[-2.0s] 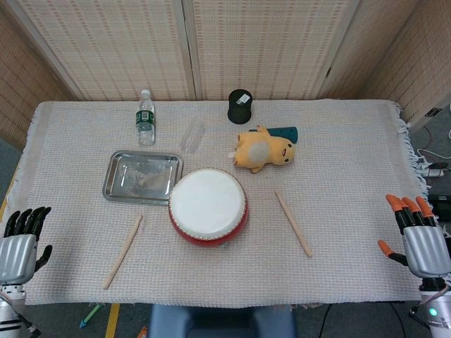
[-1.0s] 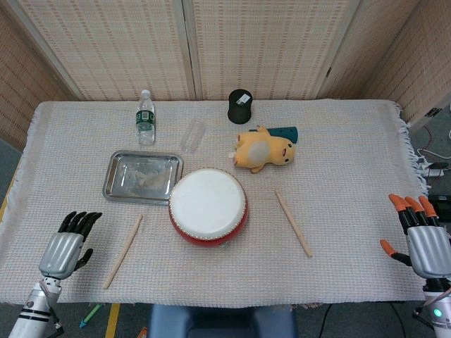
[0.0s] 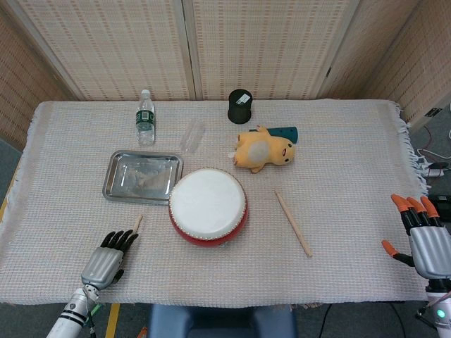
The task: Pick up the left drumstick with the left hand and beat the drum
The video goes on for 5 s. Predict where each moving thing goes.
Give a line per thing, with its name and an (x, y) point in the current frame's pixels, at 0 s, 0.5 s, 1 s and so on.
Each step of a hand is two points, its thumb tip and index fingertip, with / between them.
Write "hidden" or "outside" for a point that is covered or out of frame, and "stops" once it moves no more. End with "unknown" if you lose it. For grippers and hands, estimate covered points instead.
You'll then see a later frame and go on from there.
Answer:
wooden drumstick: (123, 252) (117, 247) (106, 242) (106, 243) (109, 242) (111, 242) (111, 243) (112, 243) (116, 248) stops
left robot hand: (122, 271)/(137, 234) (106, 268)/(118, 232) (87, 258)/(97, 226) (97, 242)/(111, 228) (107, 246)/(121, 237) (113, 250)/(124, 236) (115, 249)/(122, 231) (117, 250)/(123, 232) (123, 254)/(131, 239) (130, 250)/(136, 236) (135, 248)/(140, 238)
right robot hand: (383, 242)/(393, 196) (383, 243)/(391, 196) (383, 244)/(392, 198) (384, 245)/(394, 199) (386, 246)/(397, 200) (387, 246)/(397, 200) (387, 246)/(397, 201) (388, 247)/(399, 201) (390, 248)/(400, 201) stops

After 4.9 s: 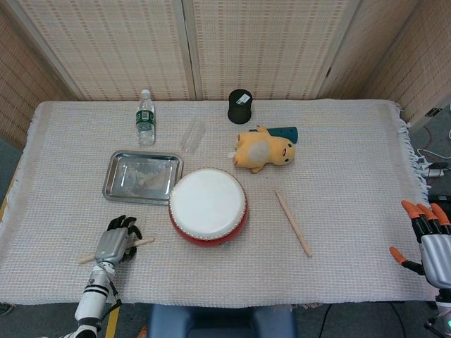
wooden drumstick: (116, 250) (116, 247) (114, 242) (105, 237) (109, 234) (104, 230) (99, 226) (103, 226) (113, 229) (107, 228) (105, 230)
left robot hand: (135, 248)/(140, 238) (135, 247)/(140, 239) (130, 243)/(133, 234) (118, 234)/(118, 226) (109, 230)/(116, 220) (97, 225)/(97, 213) (97, 224)/(91, 209) (107, 227)/(101, 211) (117, 232)/(111, 217) (115, 230)/(108, 217) (115, 231)/(106, 219)

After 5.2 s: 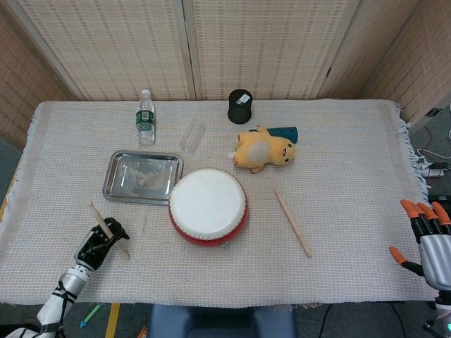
wooden drumstick: (109, 232) (118, 238) (119, 242) (115, 245) (111, 248) (110, 243) (106, 235) (119, 215) (151, 200) (165, 199) (167, 197)
left robot hand: (118, 233)/(109, 220) (125, 246)/(119, 231) (129, 253)/(123, 239) (131, 259)/(123, 244) (131, 263)/(123, 248) (127, 257)/(120, 247) (120, 250)/(115, 238) (125, 220)/(120, 215) (142, 204)/(143, 196) (156, 203)/(157, 196) (158, 201)/(159, 193)

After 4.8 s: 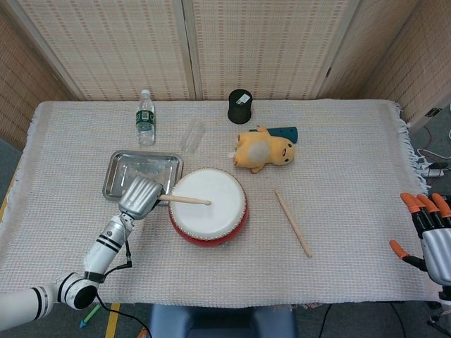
wooden drumstick: (168, 198) (167, 196) (166, 202) (165, 202) (165, 199) (164, 195) (162, 198) (164, 198) (161, 197) (140, 176) (139, 165)
left robot hand: (158, 202)/(159, 194) (158, 200)/(159, 192) (158, 205)/(159, 198) (157, 204)/(159, 197) (156, 203)/(158, 195) (155, 200)/(156, 192) (153, 201)/(155, 194) (155, 202)/(157, 194) (151, 201)/(154, 193) (132, 181)/(132, 173) (131, 170)/(132, 162)

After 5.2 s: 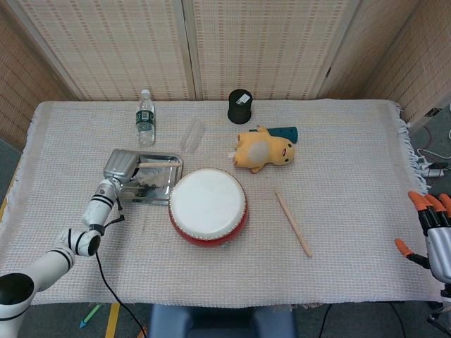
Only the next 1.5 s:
wooden drumstick: (145, 165) (150, 171) (147, 177) (147, 177)
left robot hand: (137, 170)/(138, 162) (139, 174)/(151, 147) (137, 178)/(148, 144) (131, 173)/(136, 136)

